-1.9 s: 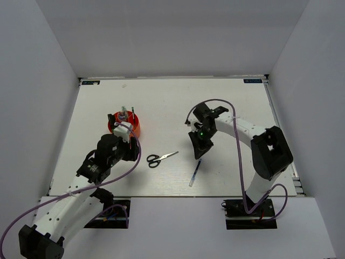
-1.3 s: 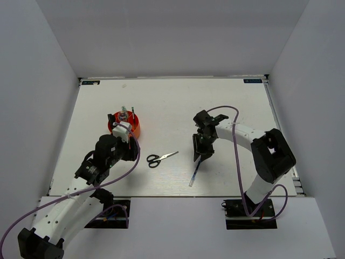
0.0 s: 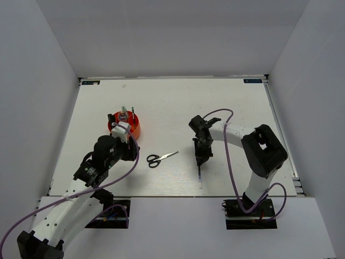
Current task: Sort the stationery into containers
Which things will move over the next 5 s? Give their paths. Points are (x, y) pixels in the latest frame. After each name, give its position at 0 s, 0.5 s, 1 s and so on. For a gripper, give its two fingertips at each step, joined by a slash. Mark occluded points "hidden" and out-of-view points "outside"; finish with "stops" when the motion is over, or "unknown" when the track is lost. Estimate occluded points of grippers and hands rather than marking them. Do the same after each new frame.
blue pen: (199, 174) (195, 169) (173, 116) (152, 112) (131, 110) (132, 117) (134, 119) stops
robot's left gripper: (129, 144)/(139, 147) (128, 144)/(139, 147) (120, 139)/(131, 141) (107, 137)/(119, 137) (106, 137)/(118, 137) (106, 137)/(118, 137) (114, 139)/(124, 139) (138, 146)/(145, 148) (150, 153)/(153, 154) (148, 163)/(149, 164) (145, 162)/(148, 163)
robot's right gripper: (198, 164)/(199, 164) (195, 159)/(195, 159) (169, 107)/(169, 107) (137, 97)/(137, 97) (128, 101)/(128, 101) (129, 108)/(130, 107) (132, 116)/(135, 112) (168, 125)/(170, 119) (201, 165)/(201, 163) stops

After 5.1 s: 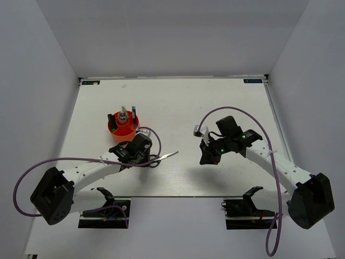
black-handled scissors: (161, 159) (161, 159) (161, 159) (161, 159) (161, 159) (161, 159) (161, 159) (161, 159) (161, 159) (159, 158) (155, 154)
robot's left gripper: (146, 162)/(149, 162) (148, 160)/(151, 160) (146, 163)/(149, 163) (145, 157)/(148, 157) (150, 159)/(152, 159) (154, 161)/(155, 162) (152, 164)/(154, 166) (155, 163)/(157, 165) stops

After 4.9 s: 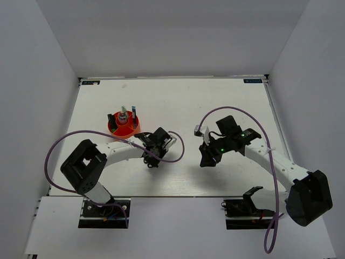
black-handled scissors: (156, 156) (152, 145) hidden (128, 113) (124, 117) (119, 121) (115, 125) (114, 124) (115, 125) (117, 126) (118, 127)
robot's left gripper: (155, 165)/(155, 165) (152, 152)/(152, 152) (135, 136)/(135, 136) (122, 126)/(122, 126) (111, 134)/(111, 134) (108, 137)/(108, 137) (108, 137)/(108, 137) (108, 134)/(108, 134) (109, 134)/(109, 134) (111, 134)/(111, 134) (112, 135)/(112, 135)

